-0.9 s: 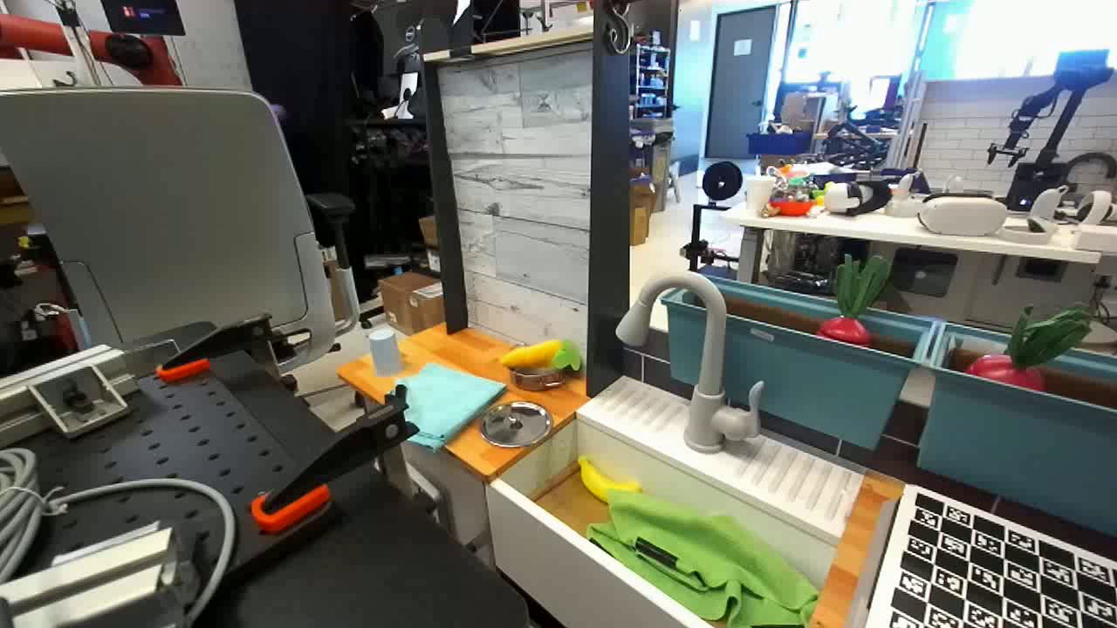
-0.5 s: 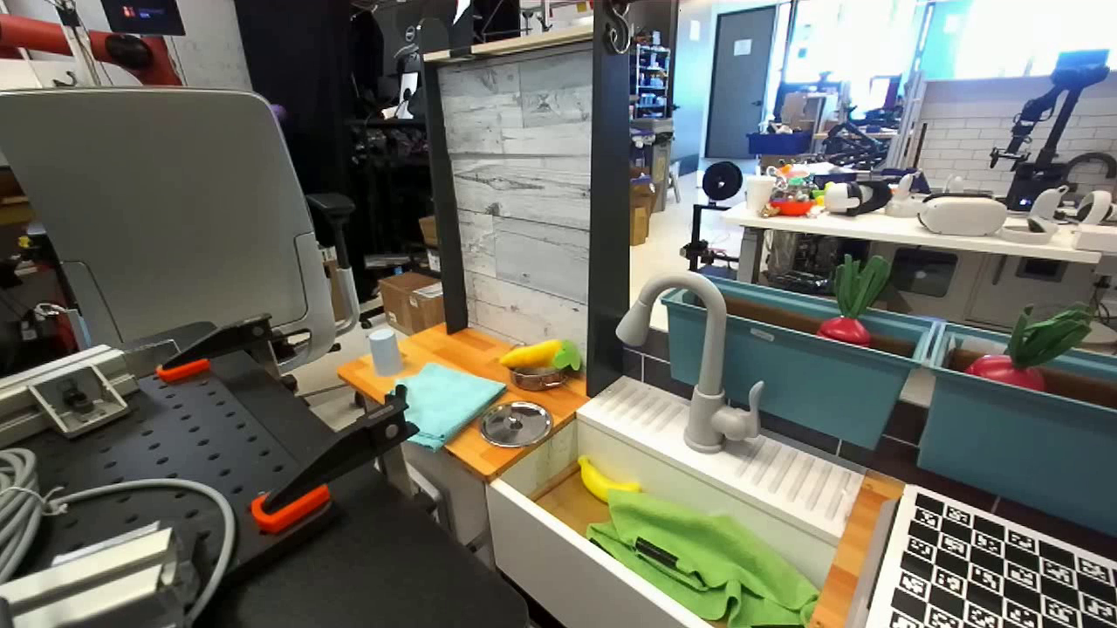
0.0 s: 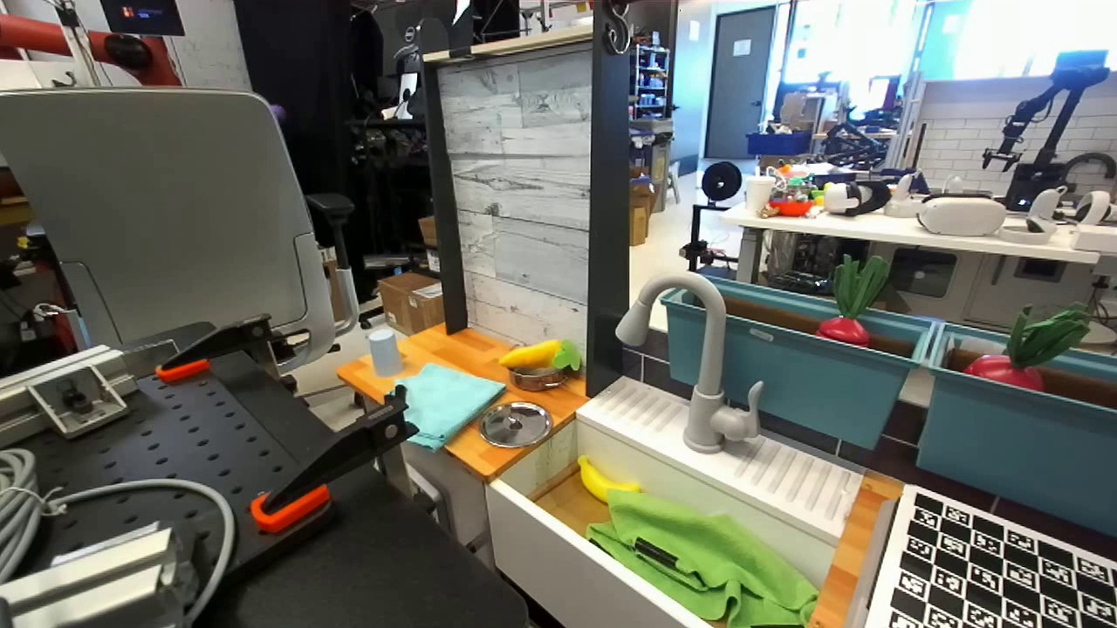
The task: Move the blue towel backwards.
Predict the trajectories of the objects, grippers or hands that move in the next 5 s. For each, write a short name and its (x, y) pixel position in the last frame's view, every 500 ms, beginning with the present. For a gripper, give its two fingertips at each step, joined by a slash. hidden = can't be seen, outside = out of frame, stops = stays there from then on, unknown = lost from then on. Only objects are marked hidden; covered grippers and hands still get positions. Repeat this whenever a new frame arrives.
black robot gripper: outside outside outside (350, 188)/(397, 208) (377, 231)/(424, 254) (380, 243)/(426, 267) (383, 273)/(426, 298) (392, 317)/(430, 344) (406, 348)/(441, 376) (424, 374)/(456, 402) (430, 381)/(462, 408)

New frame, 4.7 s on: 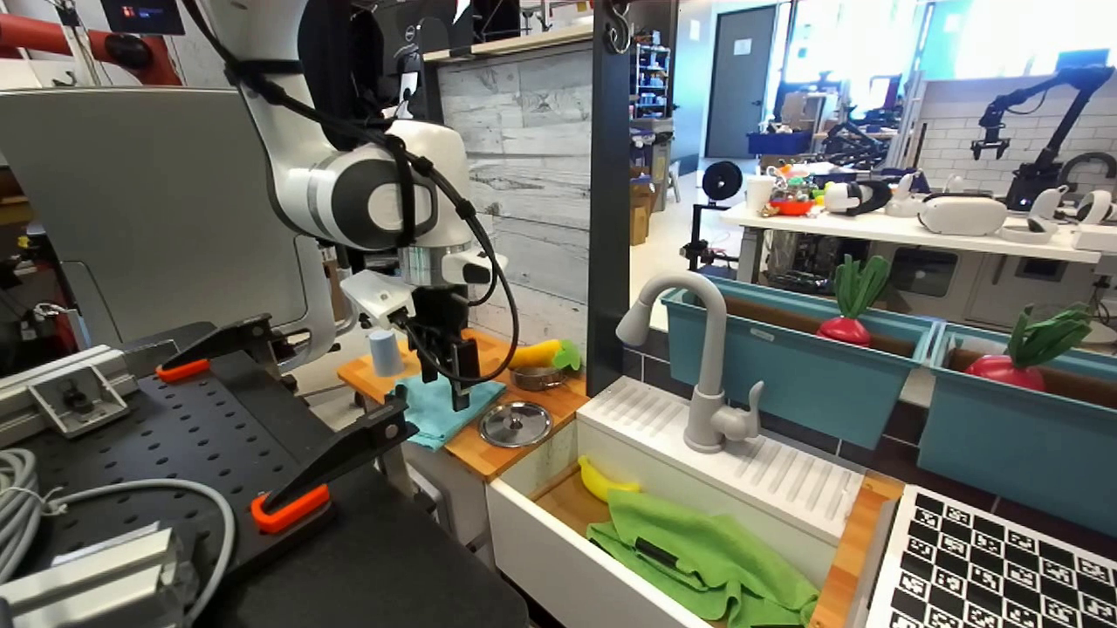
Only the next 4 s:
light blue towel: (443, 401) (445, 400) (446, 398) (448, 389) (450, 375) (459, 364) stops
black robot gripper: (429, 382)/(461, 410) (431, 381)/(463, 407) (432, 379)/(465, 404) (434, 371)/(468, 393) (435, 359)/(471, 377) (442, 349)/(478, 363) (443, 346)/(482, 358) (439, 338)/(480, 349) (432, 311)/(474, 318)

